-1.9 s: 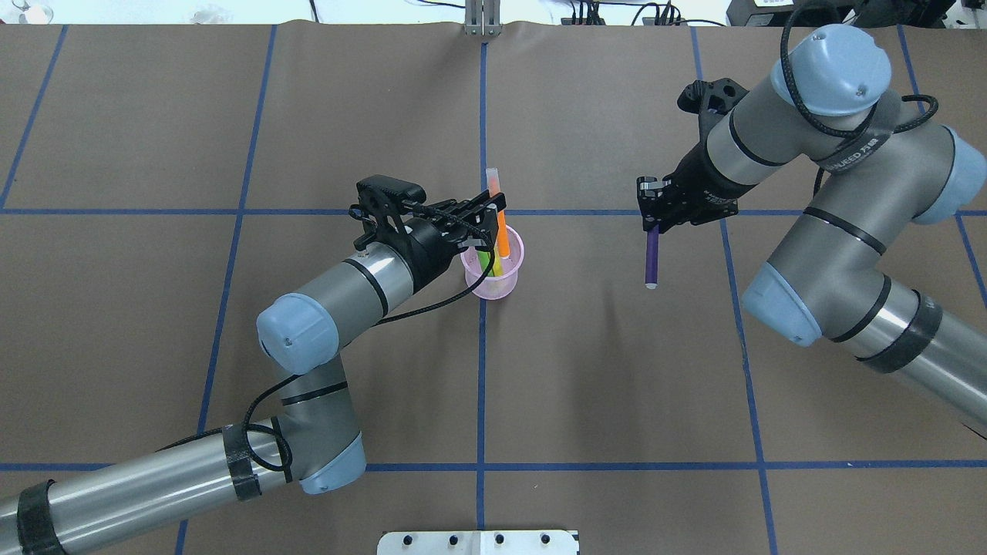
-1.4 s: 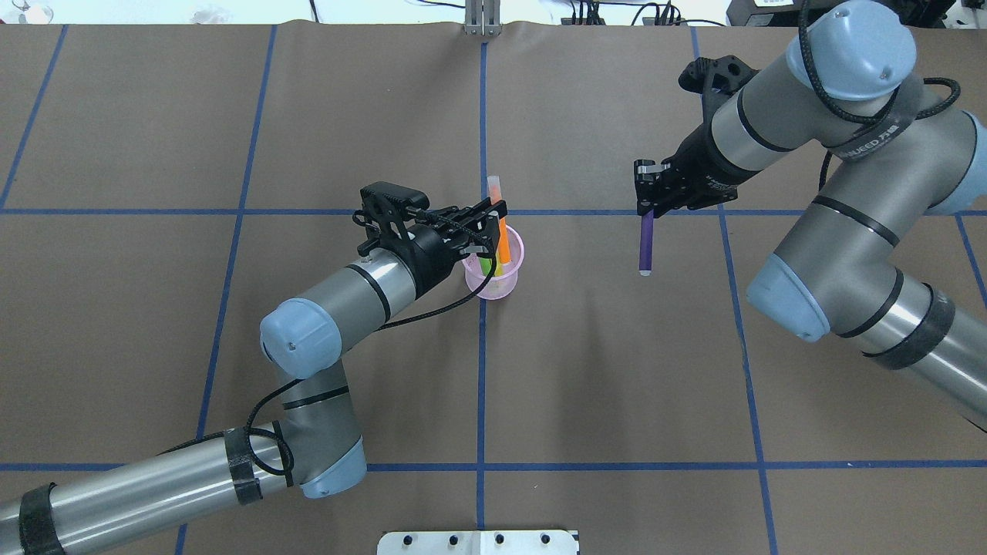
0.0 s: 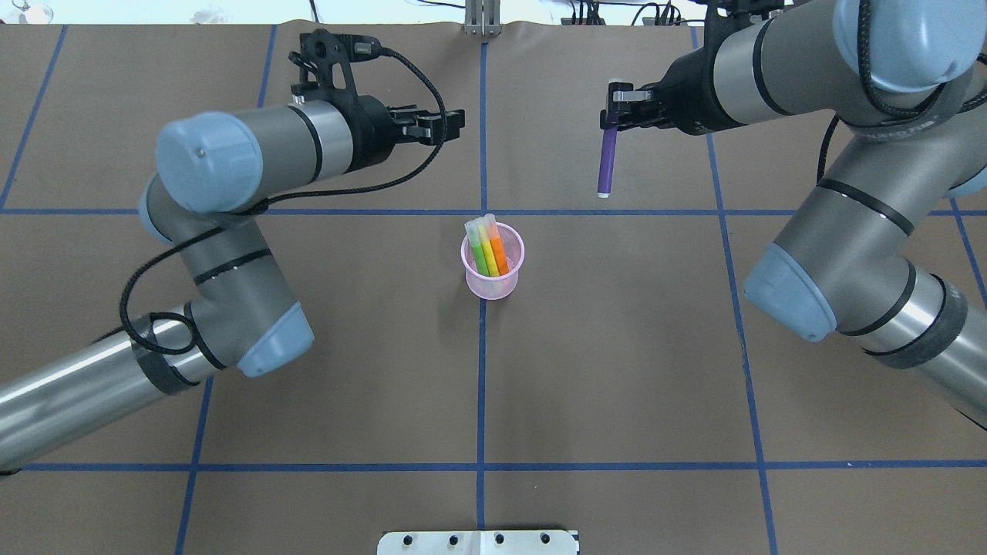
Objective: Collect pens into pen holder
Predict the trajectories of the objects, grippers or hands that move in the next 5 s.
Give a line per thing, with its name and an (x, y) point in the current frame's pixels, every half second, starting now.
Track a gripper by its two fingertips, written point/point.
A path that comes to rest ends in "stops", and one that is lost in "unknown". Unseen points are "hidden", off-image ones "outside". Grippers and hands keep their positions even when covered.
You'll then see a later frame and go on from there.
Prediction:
purple highlighter pen: (609, 139) (562, 144) (535, 171) (509, 199) (510, 208) (503, 223) (500, 230) hidden (501, 254) stops
robot's left gripper: (417, 110)/(459, 115) (312, 79)/(371, 79) (263, 85)/(320, 86) (242, 87)/(300, 89) (239, 89)/(298, 90) (238, 90)/(296, 92) (238, 92)/(296, 93) (230, 88)/(289, 89) (156, 83)/(223, 93) (27, 74)/(98, 102) outside
robot's right gripper: (602, 122)/(613, 123) (559, 127)/(571, 127) (514, 165)/(526, 165) (504, 186)/(516, 184) (505, 199)/(516, 197) (494, 214)/(505, 212) (488, 222)/(507, 218) (459, 225)/(519, 214) (513, 192)/(579, 182) (687, 164)/(755, 156) (820, 176)/(891, 171)

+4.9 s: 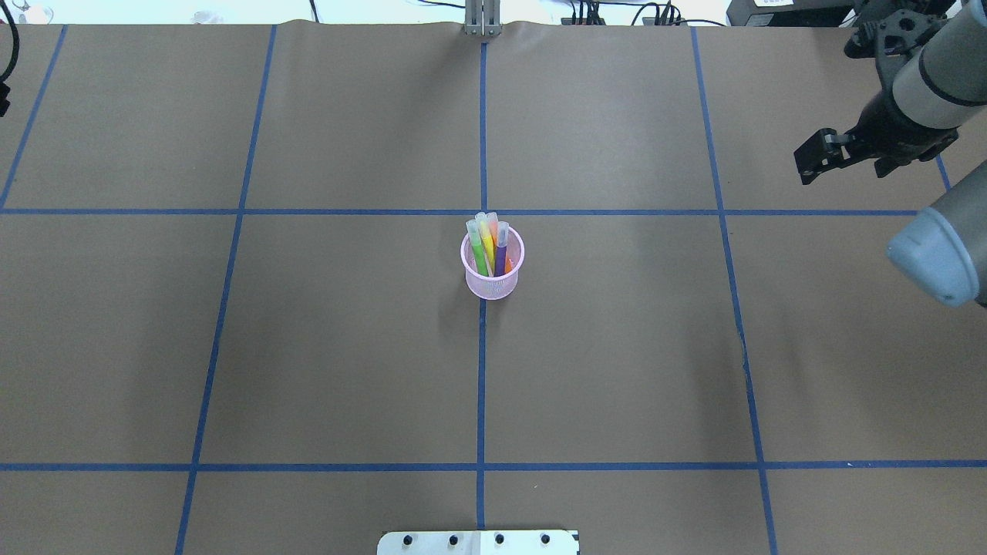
robot's left gripper: outside/(6, 111) outside outside outside outside outside outside outside outside outside outside
robot's right gripper: (801, 180)/(870, 173) (880, 158)/(950, 158) (960, 162)/outside outside outside outside outside outside stops

